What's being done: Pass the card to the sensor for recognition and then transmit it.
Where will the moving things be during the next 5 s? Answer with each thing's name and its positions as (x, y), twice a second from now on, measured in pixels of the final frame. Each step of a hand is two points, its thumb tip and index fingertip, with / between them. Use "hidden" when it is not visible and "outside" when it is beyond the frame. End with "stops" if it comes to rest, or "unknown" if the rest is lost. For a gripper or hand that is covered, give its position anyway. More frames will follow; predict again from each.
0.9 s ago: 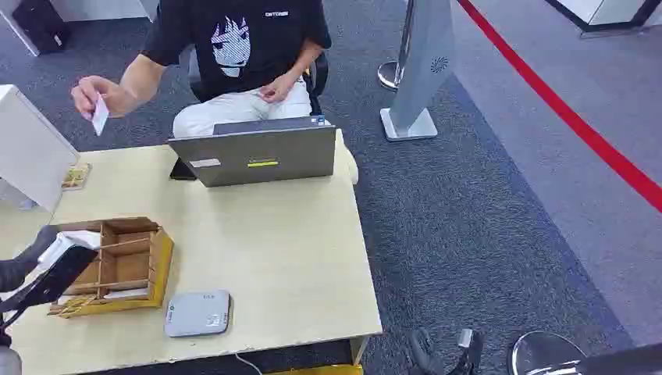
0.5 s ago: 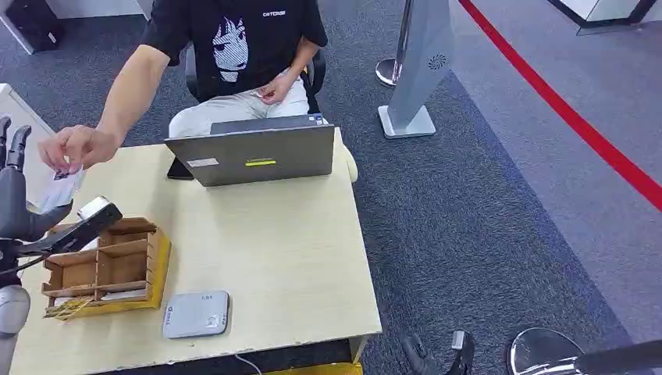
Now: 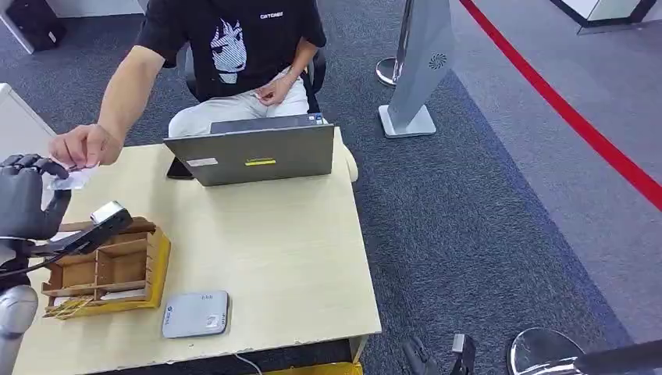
white ID card: (72, 177) (116, 226) (160, 274) (191, 307) (160, 258) (131, 207) (109, 172) (100, 165) (98, 175) stops
yellow printed card: (73, 175) (73, 175) (73, 175) (80, 203) hidden hidden (108, 300) stops
left robot hand: (64, 192)/(66, 173) (108, 235)/(113, 220) (152, 279)/(160, 266) (182, 309)/(193, 297) (149, 263)/(159, 246) (125, 236)/(120, 207) (112, 235)/(85, 192) (108, 269)/(82, 213) (110, 328)/(101, 260) (106, 326)/(103, 260) (103, 325)/(104, 261)
human hand on the left: (91, 164)/(78, 166) (81, 165)/(69, 165) (70, 167)/(60, 164) (68, 193)/(62, 194) outside outside (102, 151)/(96, 163) (96, 158)/(83, 167) (85, 169)/(62, 174) outside outside

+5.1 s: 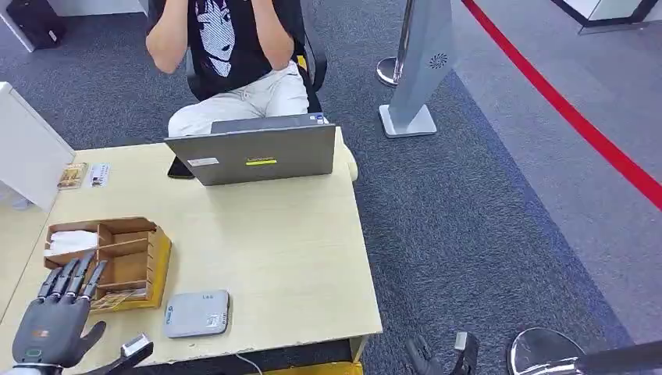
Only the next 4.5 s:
yellow printed card: (108, 300) (105, 287) (98, 252) (56, 183) (72, 179) (82, 161) (72, 177) stops
left robot hand: (102, 324)/(104, 261) (103, 301)/(103, 265) (90, 263)/(93, 253) (59, 187)/(62, 178) (65, 187)/(69, 178) (68, 233)/(37, 200) (47, 270)/(0, 264) outside outside outside
human hand on the left: outside outside outside (79, 23)/(71, 39) (74, 172)/(57, 169) (84, 152)/(77, 159) (88, 169)/(74, 174) (84, 177)/(73, 186) (78, 187)/(62, 193) (77, 189)/(61, 193)
human hand on the right: outside outside outside (276, 1)/(286, 0) (309, 75)/(323, 76) (314, 77)/(328, 76) (313, 79)/(327, 81) (315, 79)/(329, 79) (314, 81)/(328, 83) (313, 83)/(327, 85)

